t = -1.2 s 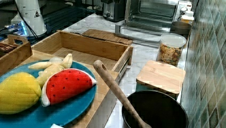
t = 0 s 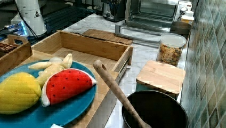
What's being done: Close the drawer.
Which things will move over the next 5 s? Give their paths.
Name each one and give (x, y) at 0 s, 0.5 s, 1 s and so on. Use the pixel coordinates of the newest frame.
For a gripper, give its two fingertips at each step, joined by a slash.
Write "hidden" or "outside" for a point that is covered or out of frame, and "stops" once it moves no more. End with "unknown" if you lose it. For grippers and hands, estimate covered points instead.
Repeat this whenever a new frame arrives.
wooden drawer: (85, 54) (85, 54) (85, 54) (85, 54) (85, 54) (83, 56) (74, 65) (65, 74) (59, 80) hidden hidden
black robot gripper: (111, 13)/(113, 14) (109, 21)/(111, 21) (106, 27)/(109, 27) (103, 33)/(106, 33) (100, 37)/(103, 37) (97, 41)/(100, 42) (90, 48)/(93, 49) (84, 55)/(87, 56) (79, 60)/(82, 61) (77, 62)/(80, 63) (75, 64)/(78, 65)

